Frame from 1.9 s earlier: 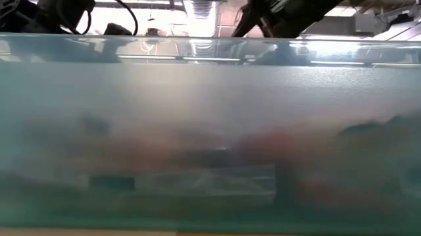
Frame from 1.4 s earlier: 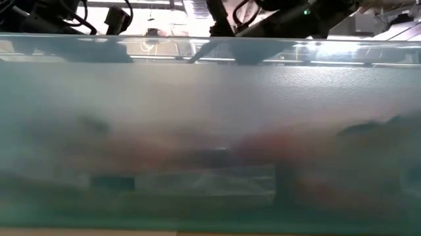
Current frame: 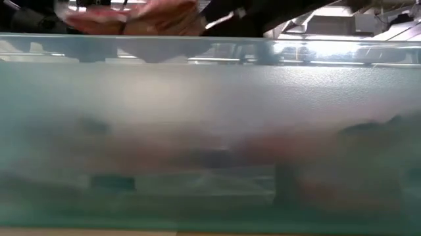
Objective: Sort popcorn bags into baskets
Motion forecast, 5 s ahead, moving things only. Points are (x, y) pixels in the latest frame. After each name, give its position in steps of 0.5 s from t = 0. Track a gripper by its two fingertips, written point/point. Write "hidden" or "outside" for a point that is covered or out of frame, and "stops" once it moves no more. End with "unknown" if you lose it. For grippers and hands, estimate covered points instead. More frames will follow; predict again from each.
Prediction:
red popcorn bag: (135, 23) (164, 32) (173, 34) (134, 22) (150, 26) (174, 39) (168, 43) (139, 24) (143, 25) (176, 48) (173, 59)
left gripper: (112, 56)/(99, 59) (127, 57)/(113, 63) (137, 58)/(122, 66) stops
right gripper: (174, 36)/(181, 46) (207, 32)/(214, 44) (220, 28)/(227, 43) (196, 27)/(203, 37) (202, 23)/(209, 31) (214, 22)/(220, 31) (211, 26)/(217, 34) (196, 24)/(203, 32) (203, 26)/(209, 37) (222, 35)/(226, 49) (213, 39)/(220, 53)

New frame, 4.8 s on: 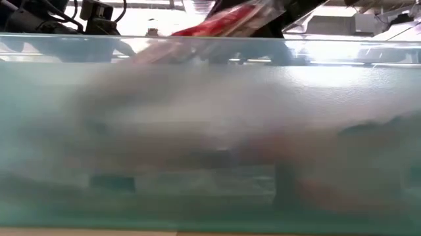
red popcorn bag: (178, 56) (166, 65) (162, 76) (180, 110) (183, 115) (182, 115) (166, 112) (117, 104) (126, 113) stops
left gripper: (137, 56)/(122, 66) (138, 57)/(122, 66) (138, 57)/(122, 66) (137, 58)/(122, 66) (136, 59)/(121, 67) (135, 62)/(120, 69) (134, 62)/(120, 69) (135, 61)/(120, 68) (140, 57)/(124, 67) (148, 70)/(129, 75) (151, 90)/(128, 92)
right gripper: (214, 39)/(220, 52) (212, 39)/(220, 55) (216, 41)/(231, 57) (245, 46)/(270, 65) (268, 61)/(284, 71) (270, 71)/(289, 77) (259, 78)/(277, 82) (232, 67)/(244, 74) (252, 35)/(259, 40) (243, 50)/(260, 58) (250, 79)/(273, 84)

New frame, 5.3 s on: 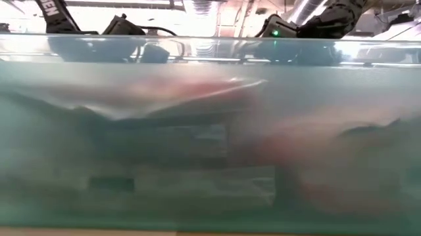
red popcorn bag: hidden hidden hidden hidden hidden hidden hidden hidden hidden (293, 20) (331, 91)
left gripper: (151, 105)/(125, 105) (156, 111)/(130, 111) (161, 117)/(134, 117) (164, 121)/(138, 121) stops
right gripper: (260, 102)/(286, 102) (267, 100)/(294, 100) (274, 99)/(303, 99) (281, 97)/(310, 97) (285, 93)/(310, 93) (276, 98)/(296, 98) (270, 108)/(283, 108) (270, 108)/(280, 108) (257, 72)/(264, 75) (309, 36)/(316, 49) (312, 69)/(332, 76)

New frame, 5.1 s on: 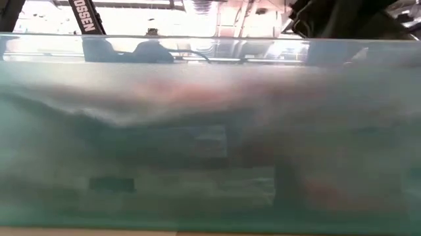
red popcorn bag: (339, 105) (345, 132) stops
red popcorn bag: hidden hidden hidden hidden hidden hidden hidden (168, 36) (153, 51) (137, 66) (125, 79)
left gripper: (164, 121)/(138, 121) (168, 118)/(141, 118) (151, 115)/(125, 115) (158, 131)/(132, 131) (158, 131)/(132, 131) (162, 106)/(143, 106) (161, 81)/(148, 81) (145, 62)/(132, 62) (142, 77)/(126, 77) (140, 93)/(120, 93) (139, 107)/(116, 107)
right gripper: (312, 75)/(335, 82) (280, 56)/(312, 67) (271, 69)/(299, 72) (230, 95)/(257, 95) (220, 121)/(247, 121) (220, 96)/(238, 96) (221, 68)/(231, 69) (227, 29)/(234, 39) (228, 28)/(234, 33) (228, 26)/(235, 27) (228, 32)/(236, 30)

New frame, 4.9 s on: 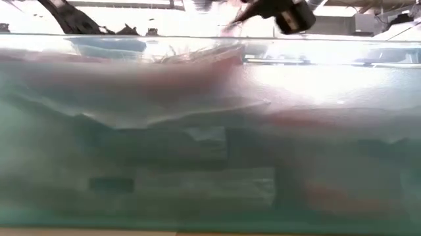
left gripper: (138, 105)/(115, 105) (144, 115)/(121, 115) (149, 125)/(126, 125) (155, 134)/(132, 134) (155, 134)/(132, 134) (157, 130)/(134, 130) (160, 116)/(139, 116) (160, 92)/(140, 92) (156, 75)/(136, 75) stops
right gripper: (229, 25)/(236, 22) (225, 60)/(236, 59) (221, 96)/(236, 95) (217, 131)/(237, 131) (215, 131)/(234, 131) (214, 115)/(232, 115) (220, 97)/(232, 97) (234, 78)/(242, 78) (259, 47)/(265, 47) (287, 13)/(293, 12) outside

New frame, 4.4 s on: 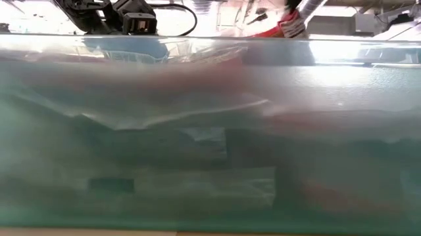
red popcorn bag: (273, 56) hidden hidden hidden hidden (307, 100) (312, 93) (317, 87) stops
left gripper: (151, 75)/(132, 75) (153, 77)/(133, 77) (154, 78)/(134, 78) (155, 79)/(135, 79) (154, 81)/(134, 81) (153, 81)/(134, 81) (154, 65)/(137, 65) (154, 49)/(140, 49) (140, 39)/(107, 35) (116, 34)/(49, 22) (120, 32)/(91, 28)
right gripper: (287, 13)/(293, 12) outside outside outside (307, 57)/(321, 57) (289, 82)/(306, 82) outside outside outside outside outside

